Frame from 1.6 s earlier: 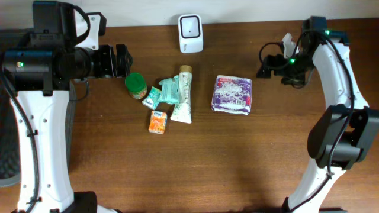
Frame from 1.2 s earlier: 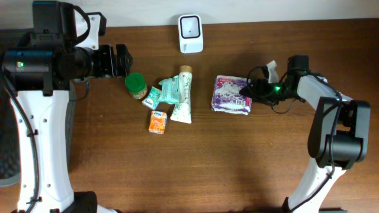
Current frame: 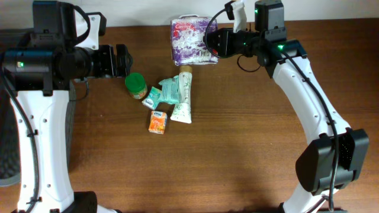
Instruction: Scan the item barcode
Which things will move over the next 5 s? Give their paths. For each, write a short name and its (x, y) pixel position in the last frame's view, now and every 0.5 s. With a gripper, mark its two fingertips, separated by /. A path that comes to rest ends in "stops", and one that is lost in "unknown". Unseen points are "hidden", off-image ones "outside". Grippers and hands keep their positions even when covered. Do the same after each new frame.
purple and red soft pack: (194, 41) (205, 62) (217, 83) (224, 96) (217, 67) (229, 32) (283, 52) (336, 72) stops
white tube with gold cap: (183, 95) (183, 95) (183, 95) (183, 95) (183, 95) (183, 95) (183, 95) (183, 95) (183, 95) (184, 95) (216, 101)
robot's right gripper: (205, 39)/(205, 39) (227, 56)/(227, 56) (240, 91)/(262, 86) (241, 64)/(265, 64) (228, 95)/(228, 95) (201, 18)/(201, 18) (230, 22)/(230, 22) (335, 42)/(343, 66) (205, 67)/(228, 69) (184, 94)/(189, 94) (214, 91)/(231, 88)

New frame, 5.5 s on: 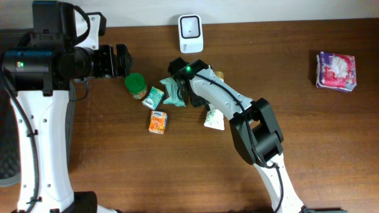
white tube with gold cap: (216, 101) (217, 101) (220, 101) (224, 101) (228, 102) (228, 102) (226, 100) (218, 89) (210, 77) (200, 68) (209, 76)
robot's right gripper: (206, 101)/(222, 97) (208, 102)/(221, 99) (211, 98)/(211, 98) (236, 83)/(251, 85) (211, 97)/(237, 90) (213, 107)/(238, 99) (219, 107)/(234, 102) (211, 93)/(214, 93) (202, 74)/(203, 74) (192, 65)/(192, 65) (201, 77)/(201, 77)

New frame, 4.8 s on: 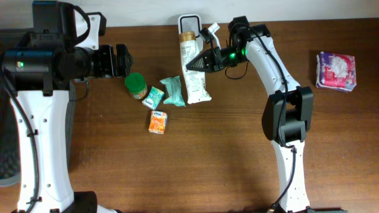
white tube with gold cap: (193, 68) (233, 89) (220, 94) (212, 98) (212, 98) (205, 73) (209, 39) (248, 45) (302, 67) (313, 71) (313, 71)
robot's right gripper: (188, 67)/(188, 67) (231, 87)/(233, 87) (206, 68)/(234, 64) (218, 85)/(240, 83) (198, 100)/(221, 94) (209, 93)/(209, 93) (191, 27)/(191, 27) (296, 49)/(296, 49) (290, 45)/(308, 50) (158, 86)/(179, 75) (158, 88)/(178, 78)

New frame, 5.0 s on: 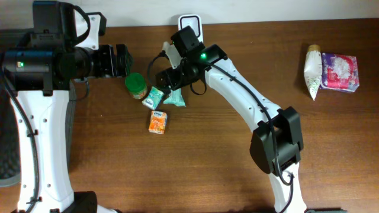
mint green wipes pouch: (173, 91) (176, 95) (179, 99) hidden hidden (194, 99) (199, 107) (222, 109) (233, 109) (236, 107) (229, 101)
robot's right gripper: (158, 88)/(178, 78) (176, 95)/(179, 94) (167, 105)/(183, 96) (184, 105)/(198, 97) (193, 71)/(218, 80) (194, 90)/(206, 101) (198, 101)/(224, 101) (208, 114)/(213, 114) (219, 117)/(240, 111) (226, 99)/(245, 105) (223, 92)/(224, 92)

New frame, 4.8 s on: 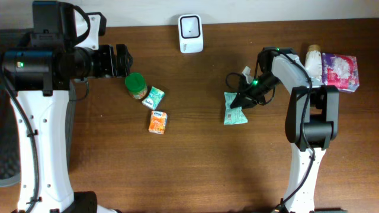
mint green wipes pouch: (235, 108) (220, 91) (205, 73) (196, 62) (211, 82) (225, 101) (224, 108) (213, 108) (208, 98) (203, 86) (198, 60)
robot's right gripper: (234, 108)/(234, 108) (198, 59)/(199, 59) (196, 56)/(196, 56) (191, 61)/(191, 61) (252, 96)/(253, 96) (210, 99)/(224, 97) (231, 103)/(231, 103) (193, 99)/(212, 98) (210, 108)/(225, 107) (197, 68)/(197, 68) (194, 20)/(194, 20)

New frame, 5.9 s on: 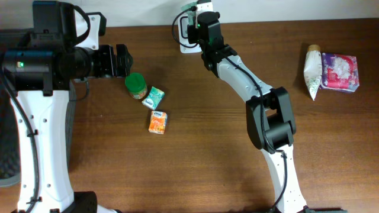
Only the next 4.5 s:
mint green wipes pouch: (190, 14) (189, 17) (193, 14) (270, 43) (324, 71) (336, 92) (339, 95) stops
robot's right gripper: (195, 18)/(196, 18) (192, 24)/(192, 23) (192, 21)/(193, 21) (291, 50)/(291, 50) (357, 88)/(357, 88) (331, 83)/(342, 102) (328, 62)/(343, 87) (212, 64)/(238, 66) (186, 64)/(212, 62) (183, 67)/(208, 65)

